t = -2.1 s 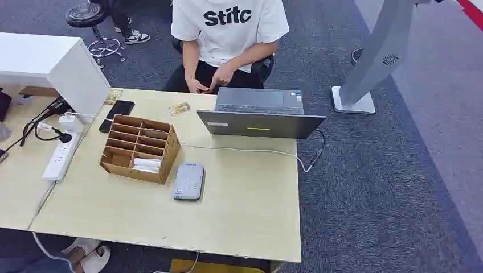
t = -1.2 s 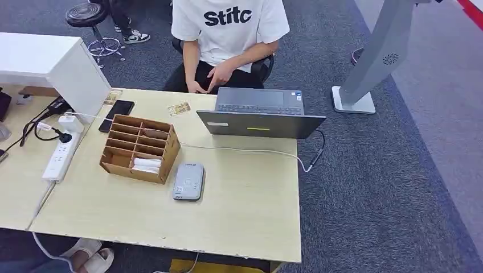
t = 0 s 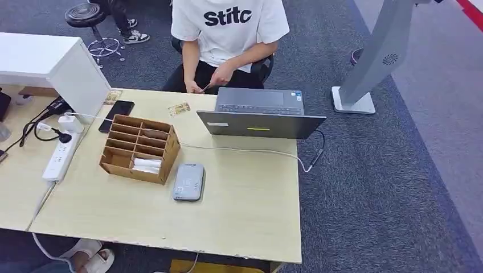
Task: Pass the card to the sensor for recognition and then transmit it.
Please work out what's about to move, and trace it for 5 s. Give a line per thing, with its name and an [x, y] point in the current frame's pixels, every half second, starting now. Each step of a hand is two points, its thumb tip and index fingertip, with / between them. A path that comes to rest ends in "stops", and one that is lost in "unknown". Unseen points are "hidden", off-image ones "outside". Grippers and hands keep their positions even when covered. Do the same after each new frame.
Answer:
gold card: [206, 88] [207, 89] [180, 50] [117, 45] [86, 74] [87, 111] [82, 113] [87, 115] [117, 124] [154, 137] [175, 157]
robot hand: outside outside outside [5, 148]/[0, 140] [32, 131]/[10, 102] [50, 123]/[27, 79] [66, 118]/[62, 97] [83, 117]/[73, 107] [114, 127]/[110, 117] [153, 142]/[151, 131] [173, 160]/[172, 149]
human hand on the left: [202, 91]/[197, 95] [202, 92]/[196, 95] [171, 48]/[172, 51] [121, 33]/[114, 32] [93, 63]/[85, 61] [95, 100]/[88, 99] [102, 100]/[96, 99] [123, 100]/[118, 100] [141, 106]/[136, 106] stops
human hand on the right: [211, 81]/[209, 87] [209, 79]/[211, 90] [214, 84]/[216, 93] [211, 82]/[211, 93] [210, 82]/[211, 93] [210, 83]/[211, 93] [210, 83]/[210, 93] [209, 82]/[210, 91] [209, 79]/[209, 86] [212, 76]/[210, 81] [225, 75]/[222, 80]

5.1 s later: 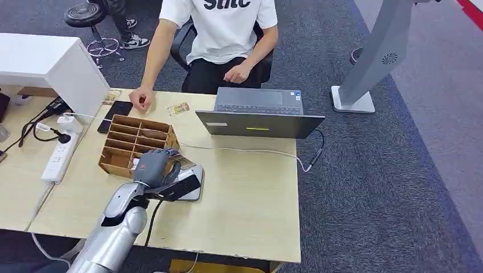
gold card: [180, 161] [181, 167] [179, 170] [172, 162] [155, 139] [130, 113] [98, 90] [125, 93] [152, 96] [185, 93] [229, 71]
robot hand: [177, 164]/[177, 153] [180, 170]/[179, 158] [179, 173]/[178, 162] [170, 166]/[169, 155] [150, 144]/[149, 132] [126, 115]/[125, 104] [89, 96]/[88, 83] [98, 107]/[94, 82] [106, 118]/[101, 80] [114, 129]/[107, 81] [120, 138]/[114, 92]
human hand on the left: [144, 108]/[139, 108] [143, 106]/[138, 106] [143, 106]/[138, 106] [143, 105]/[138, 105] [141, 98]/[133, 100] [132, 85]/[120, 91] [109, 89]/[105, 97] [131, 91]/[128, 97] [154, 93]/[150, 98] [184, 89]/[181, 94] [206, 79]/[205, 84]
human hand on the right: [227, 75]/[225, 80] [228, 76]/[226, 82] [227, 75]/[225, 81] [228, 75]/[225, 81] [228, 76]/[225, 82] [229, 77]/[227, 83] [233, 76]/[231, 83] [234, 75]/[232, 83] [236, 73]/[232, 84] stops

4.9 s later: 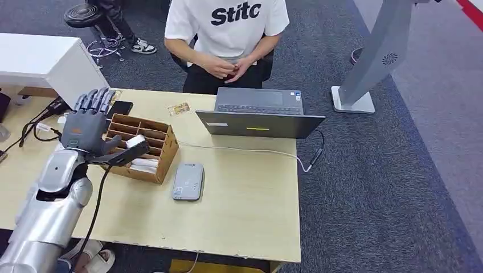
gold card: [229, 71] hidden [127, 164] [132, 166] [138, 167] stops
robot hand: [119, 137]/[113, 90] [123, 140]/[118, 96] [127, 141]/[123, 97] [133, 141]/[131, 97] [140, 145]/[138, 101] [142, 149]/[141, 105] [139, 150]/[138, 106] [136, 151]/[133, 107] [137, 149]/[136, 107] [148, 138]/[147, 92] [159, 127]/[159, 77]
human hand on the left: [233, 67]/[232, 73] [99, 126]/[93, 128] [112, 154]/[109, 161] [128, 160]/[124, 167] [130, 164]/[125, 170] [100, 146]/[93, 152] [110, 127]/[103, 131] [132, 110]/[125, 111] [156, 109]/[149, 109] [158, 110]/[152, 111] [160, 111]/[155, 113]
human hand on the right: [235, 69]/[226, 81] [235, 76]/[233, 83] [235, 81]/[236, 86] [234, 81]/[236, 87] [235, 81]/[235, 87] [234, 80]/[235, 86] [233, 78]/[232, 83] [233, 75]/[229, 81] [230, 73]/[226, 79] stops

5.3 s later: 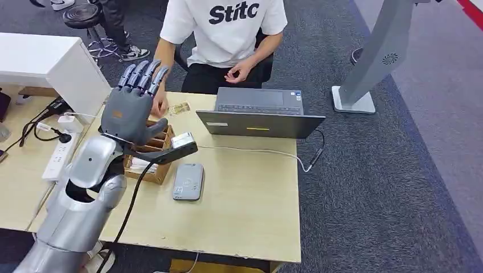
robot hand: [165, 121]/[166, 68] [170, 131]/[174, 82] [152, 235]/[161, 183] [135, 216]/[140, 169] [121, 198]/[123, 154] [124, 179]/[122, 135] [127, 165]/[123, 122] [131, 166]/[132, 127] [134, 168]/[141, 132] [136, 167]/[144, 139] [137, 164]/[142, 147]
human hand on the left: [162, 112]/[156, 115] [162, 112]/[157, 115] [162, 112]/[158, 116] [163, 112]/[158, 116] [163, 112]/[158, 116] [163, 112]/[158, 116] [163, 112]/[158, 116] [162, 111]/[157, 115] [162, 110]/[157, 114] [157, 111]/[151, 114] [151, 114]/[144, 115]

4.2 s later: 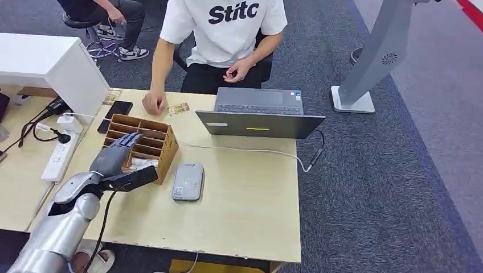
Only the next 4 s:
gold card: [141, 168] [140, 165] [139, 161] [136, 160] [126, 146] [99, 103] [69, 80] [33, 51] [153, 92]
robot hand: [135, 169]/[145, 134] [136, 166]/[143, 142] [138, 163]/[141, 151] [136, 161]/[138, 151] [125, 144]/[125, 134] [96, 104]/[97, 94] [68, 84]/[68, 73] [24, 76]/[20, 61] [48, 92]/[13, 95]
human hand on the left: [162, 109]/[156, 113] [155, 112]/[148, 114] [148, 115]/[140, 116] [146, 115]/[139, 116] [146, 115]/[139, 116] [97, 90]/[106, 102] [77, 75]/[75, 84] [50, 48]/[42, 57] [151, 88]/[148, 96]

